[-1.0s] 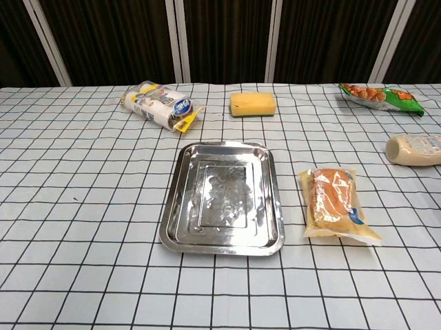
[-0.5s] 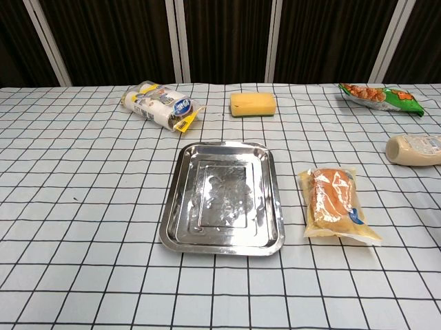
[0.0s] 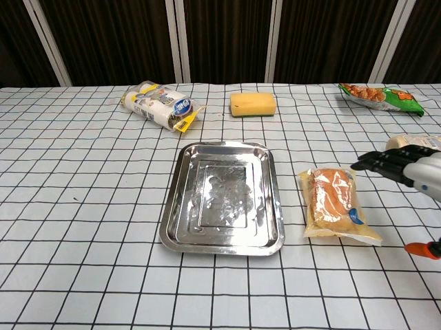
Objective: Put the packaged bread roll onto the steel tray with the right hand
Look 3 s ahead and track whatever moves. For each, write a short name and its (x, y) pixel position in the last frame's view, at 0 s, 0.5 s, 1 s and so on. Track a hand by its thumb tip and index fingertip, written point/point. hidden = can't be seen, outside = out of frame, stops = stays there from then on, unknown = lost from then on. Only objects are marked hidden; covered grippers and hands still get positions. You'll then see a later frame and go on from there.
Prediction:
packaged bread roll: (334, 205) (333, 201) (322, 204) (322, 206) (270, 169) (244, 179) (244, 183)
right robot hand: (406, 247)/(351, 167) (370, 242)/(325, 172) (349, 236)/(316, 180) (339, 213)/(316, 183) (287, 173)/(267, 143) (254, 175)/(226, 122) (319, 178)/(284, 107)

